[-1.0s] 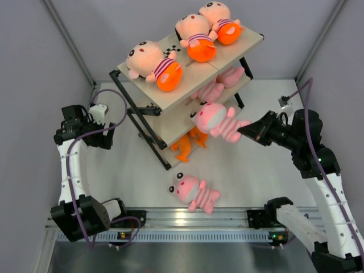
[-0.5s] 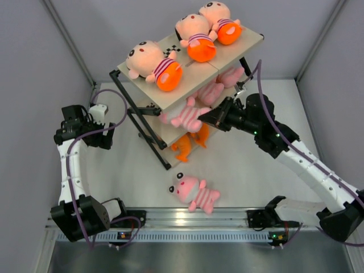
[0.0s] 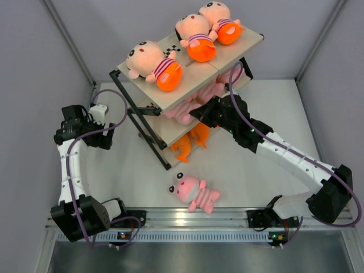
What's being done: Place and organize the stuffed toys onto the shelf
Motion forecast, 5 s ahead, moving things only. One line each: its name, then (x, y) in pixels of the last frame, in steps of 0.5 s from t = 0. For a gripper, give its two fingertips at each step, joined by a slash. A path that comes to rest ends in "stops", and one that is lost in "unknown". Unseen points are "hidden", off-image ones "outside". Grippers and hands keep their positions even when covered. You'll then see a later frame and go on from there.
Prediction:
pink striped frog plush: (177, 105) (187, 98) (186, 96) (187, 95) stops
pink striped frog plush: (194, 192) (194, 192) (194, 192) (194, 192) (194, 192) (194, 192) (192, 192) (192, 162) (177, 137) (166, 121) (163, 116)
pink striped plush: (204, 84) (212, 79) stops
robot's left gripper: (92, 138)/(111, 143) (92, 138)/(111, 143) (92, 139)/(111, 144) (89, 149)/(110, 152) (89, 157)/(111, 160) (94, 170)/(116, 176) (106, 170)/(123, 179) (108, 163)/(125, 173) stops
robot's right gripper: (191, 112)/(191, 113) (202, 105)/(202, 105) (200, 99)/(208, 105) (210, 108)/(224, 110) (214, 159)/(226, 156) (214, 191)/(224, 187) (209, 198)/(210, 197) (214, 175)/(214, 174) (197, 148)/(198, 148) (186, 128)/(186, 128) (177, 121)/(183, 120)

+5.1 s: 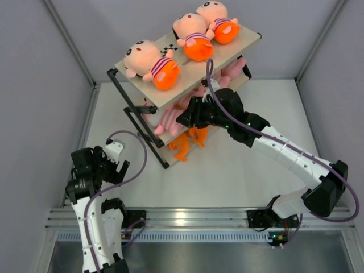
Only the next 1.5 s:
robot's left gripper: (107, 163)/(125, 173) (95, 153)/(116, 159) (90, 138)/(112, 141) (94, 145)/(116, 149)
robot's right gripper: (177, 119)/(186, 118) (194, 115)/(209, 112) (252, 124)/(272, 129) (273, 125)/(292, 136)

